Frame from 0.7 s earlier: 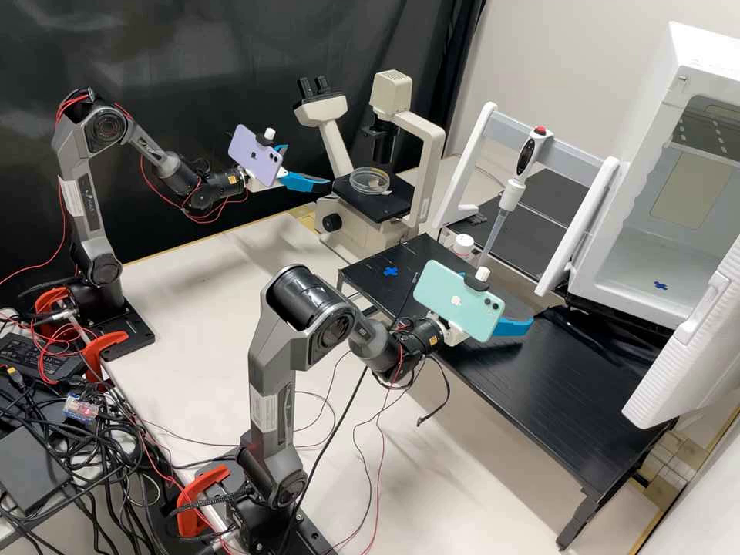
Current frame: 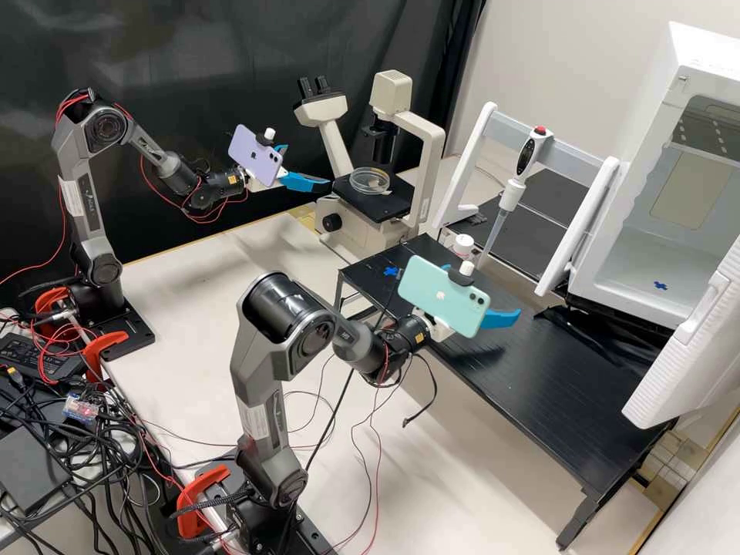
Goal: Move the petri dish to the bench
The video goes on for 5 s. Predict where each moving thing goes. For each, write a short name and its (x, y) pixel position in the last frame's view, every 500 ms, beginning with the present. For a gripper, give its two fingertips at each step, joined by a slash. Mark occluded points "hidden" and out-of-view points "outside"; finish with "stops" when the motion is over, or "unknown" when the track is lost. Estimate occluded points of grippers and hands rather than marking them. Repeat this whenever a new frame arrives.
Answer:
robot's right gripper: (520, 317)/(445, 267) (462, 235)/(382, 211) (418, 194)/(340, 179) (410, 195)/(339, 172) (401, 197)/(335, 174) (388, 193)/(360, 184) (383, 198)/(355, 191) (379, 201)/(351, 193) (399, 210)/(333, 190) (409, 208)/(343, 185) (412, 206)/(348, 182)

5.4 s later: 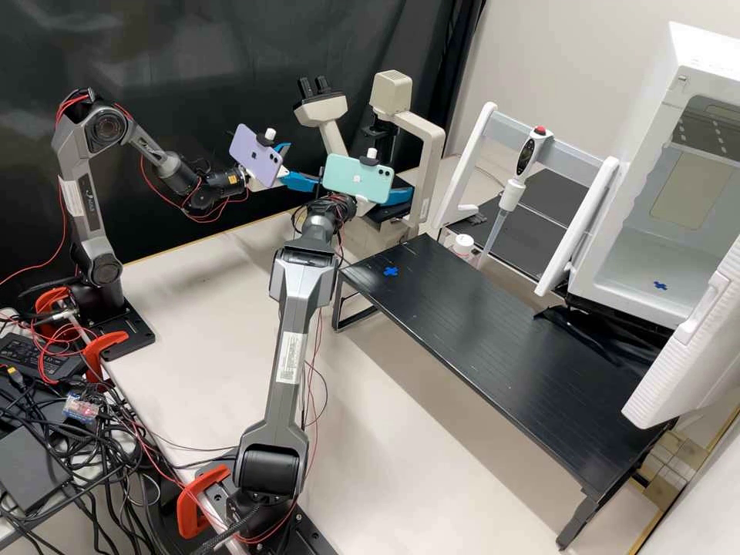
clear petri dish: hidden hidden hidden hidden hidden hidden hidden (383, 244) (391, 262) (393, 265) (394, 268)
robot's right gripper: (410, 205)/(346, 182) (391, 199)/(364, 189) (386, 199)/(359, 190) (383, 200)/(355, 191) (384, 202)/(356, 193) (389, 208)/(360, 198) (388, 214)/(357, 204) (399, 247)/(366, 236) (410, 272)/(377, 258) (412, 273)/(379, 260) (432, 293)/(355, 261)

